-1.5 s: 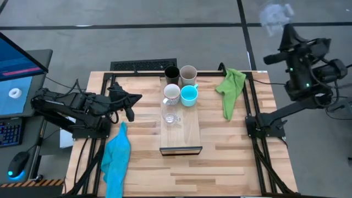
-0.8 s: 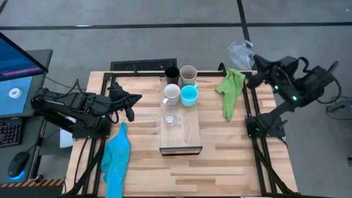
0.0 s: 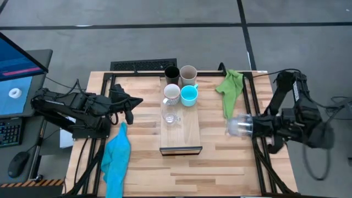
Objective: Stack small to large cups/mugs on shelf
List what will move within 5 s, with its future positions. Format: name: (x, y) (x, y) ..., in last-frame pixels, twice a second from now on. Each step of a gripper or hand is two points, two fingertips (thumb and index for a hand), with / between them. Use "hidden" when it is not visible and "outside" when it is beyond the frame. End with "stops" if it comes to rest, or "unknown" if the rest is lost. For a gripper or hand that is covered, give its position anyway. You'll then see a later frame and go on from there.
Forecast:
clear glass mug: (240, 126) (229, 124) (218, 122) (206, 120) (191, 115) stops
robot's left gripper: (143, 99)/(143, 99) (143, 99)/(143, 99) (143, 99)/(143, 99) (143, 99)/(143, 99) (143, 100)/(143, 100) (143, 99)/(143, 99) (142, 99)/(142, 99) (142, 99)/(142, 99) (142, 99)/(142, 99) (135, 91)/(135, 91) (114, 80)/(114, 80)
robot's right gripper: (249, 119)/(249, 119) (227, 107)/(227, 107) (224, 101)/(224, 101) (211, 114)/(211, 114) (201, 108)/(201, 108) (197, 109)/(197, 109) (195, 108)/(195, 108) (193, 108)/(194, 106) (191, 110)/(193, 105) (200, 94)/(202, 86) (263, 70)/(265, 65)

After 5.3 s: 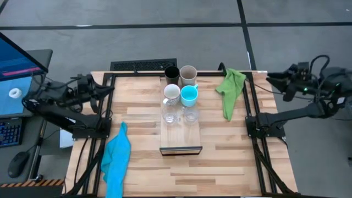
human hand: outside outside outside outside (326, 10)/(329, 16) outside outside outside (8, 163)/(22, 161) (18, 156)/(30, 157) (14, 158)/(26, 158)
robot's left gripper: (116, 87)/(116, 87) (117, 94)/(117, 94) (121, 100)/(121, 100) (129, 107)/(129, 107) (134, 112)/(134, 112) stops
robot's right gripper: (265, 78)/(266, 73) (261, 90)/(260, 86) (244, 96)/(243, 92) (229, 108)/(228, 104) (223, 115)/(221, 111) stops

